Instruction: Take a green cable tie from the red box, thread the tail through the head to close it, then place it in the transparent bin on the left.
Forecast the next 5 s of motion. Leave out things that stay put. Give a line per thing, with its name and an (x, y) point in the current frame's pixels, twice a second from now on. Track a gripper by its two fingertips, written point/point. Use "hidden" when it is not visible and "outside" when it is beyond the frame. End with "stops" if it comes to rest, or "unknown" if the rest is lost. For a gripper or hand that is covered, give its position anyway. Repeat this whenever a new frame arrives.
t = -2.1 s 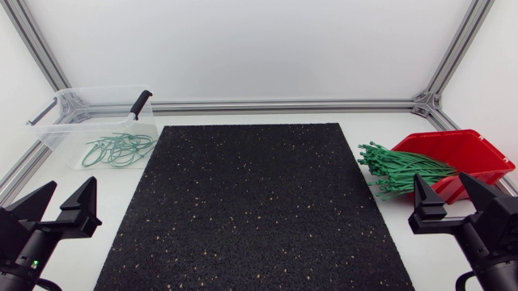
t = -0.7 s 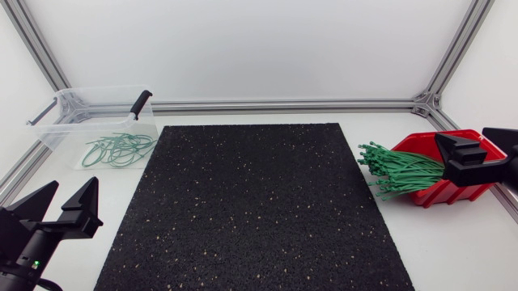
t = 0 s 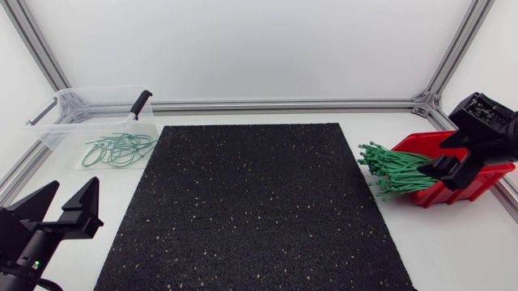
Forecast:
robot's right gripper: (414, 172)/(439, 147) (427, 202)/(429, 169) (414, 204)/(411, 181) (409, 201)/(407, 184) (403, 201)/(401, 187) (402, 198)/(401, 191) (401, 201)/(400, 196) (403, 203)/(402, 196) (409, 201)/(407, 188) (405, 201)/(403, 187) (399, 203)/(397, 189)

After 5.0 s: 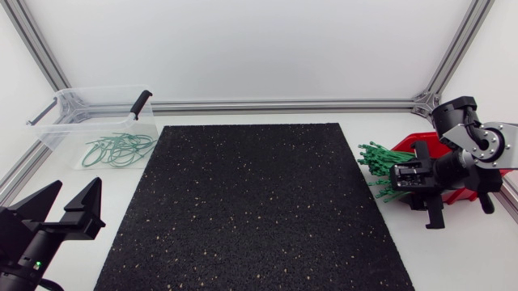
green cable tie: (419, 180) (419, 180) (419, 180) (419, 180) (419, 180) (419, 180) (420, 181) (422, 180) (429, 171) (434, 157) (430, 124)
robot's right gripper: (399, 203)/(397, 189) (401, 202)/(400, 195) (403, 199)/(403, 199) (407, 196)/(407, 196) (406, 206)/(404, 195) (416, 214)/(412, 191) (411, 209)/(407, 186) (403, 196)/(402, 186) (402, 190)/(402, 190) (410, 151)/(410, 151) (423, 89)/(423, 89)

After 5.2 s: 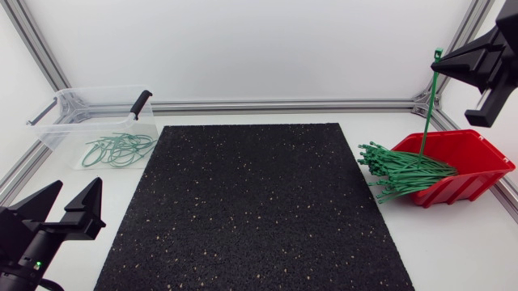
green cable tie: (429, 111) (384, 160) (321, 217) (302, 217) (285, 215) (276, 211) (266, 208) (262, 206) (259, 206) (259, 209) (262, 213)
robot's left gripper: (63, 182)/(105, 179) (64, 182)/(106, 179) (66, 182)/(108, 180) (69, 181)/(111, 181) (76, 179)/(117, 182) (63, 140)/(97, 136) (124, 140)/(146, 139) (194, 156)/(211, 171) (227, 156)/(242, 174) (254, 163)/(264, 184) (266, 171)/(275, 194)
robot's right gripper: (428, 68)/(428, 68) (376, 119)/(376, 119) (307, 166)/(307, 166) (282, 158)/(282, 158) (276, 158)/(276, 158) (273, 155)/(273, 155) (257, 150)/(257, 150) (253, 139)/(253, 139) (254, 137)/(254, 137) (252, 145)/(252, 145) (254, 148)/(254, 148)

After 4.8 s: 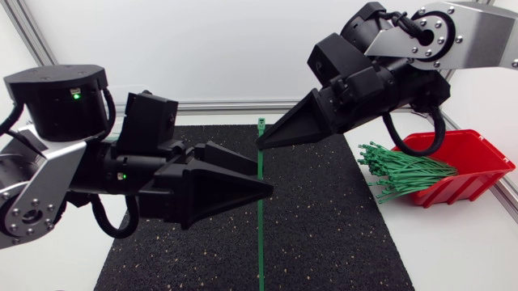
green cable tie: (261, 211) (265, 216) (266, 216) (265, 219) (265, 221) (264, 220) (263, 218) (263, 218) (262, 218) (262, 221) (261, 227)
robot's left gripper: (264, 171)/(274, 195) (266, 170)/(274, 188) (266, 170)/(269, 177) (268, 173)/(269, 175) (268, 173)/(268, 174) (266, 171)/(266, 171) (265, 170)/(265, 170) (265, 169)/(265, 170) (265, 168)/(265, 168) (261, 157)/(266, 162) (262, 152)/(266, 157)
robot's right gripper: (253, 147)/(253, 147) (257, 152)/(257, 152) (259, 153)/(259, 153) (257, 156)/(257, 156) (257, 161)/(257, 161) (270, 168)/(269, 163) (266, 193)/(266, 184) (256, 189)/(257, 183) (256, 186)/(256, 186) (255, 188)/(255, 188) (254, 196)/(254, 196)

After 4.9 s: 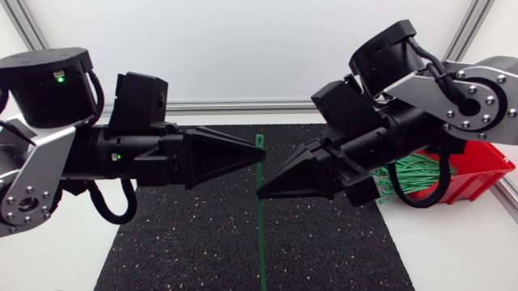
green cable tie: (261, 227) (261, 227) (262, 224) (262, 224) (260, 221) (246, 208) (223, 197) (212, 198) (211, 204) (216, 211) (217, 210)
robot's left gripper: (262, 152)/(267, 158) (263, 153)/(266, 156) (264, 153)/(266, 156) (267, 156)/(269, 158) (267, 155)/(268, 155) (251, 136)/(252, 136) (222, 124)/(222, 124) (208, 120)/(208, 120) (210, 134)/(210, 133) (220, 141)/(220, 141) (223, 139)/(223, 138)
robot's right gripper: (254, 196)/(254, 196) (254, 195)/(254, 195) (256, 192)/(256, 192) (256, 192)/(256, 192) (256, 192)/(256, 192) (257, 197)/(259, 188) (261, 248)/(268, 216) (255, 260)/(258, 209) (270, 255)/(271, 204) (255, 245)/(249, 194) (250, 243)/(234, 201)

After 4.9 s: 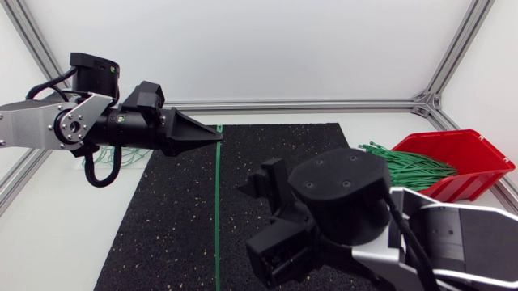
robot's left gripper: (223, 140)/(223, 140) (222, 140)/(222, 140) (221, 140)/(221, 140) (223, 141)/(223, 141) (231, 147)/(231, 147) stops
robot's right gripper: (248, 233)/(236, 186) (233, 236)/(211, 202) (227, 264)/(201, 247) (225, 283)/(199, 272) (224, 281)/(202, 271) (217, 282)/(209, 279) (216, 282)/(211, 280) (215, 287)/(213, 286) (215, 261)/(215, 261) (226, 266)/(221, 260) (231, 270)/(218, 256)

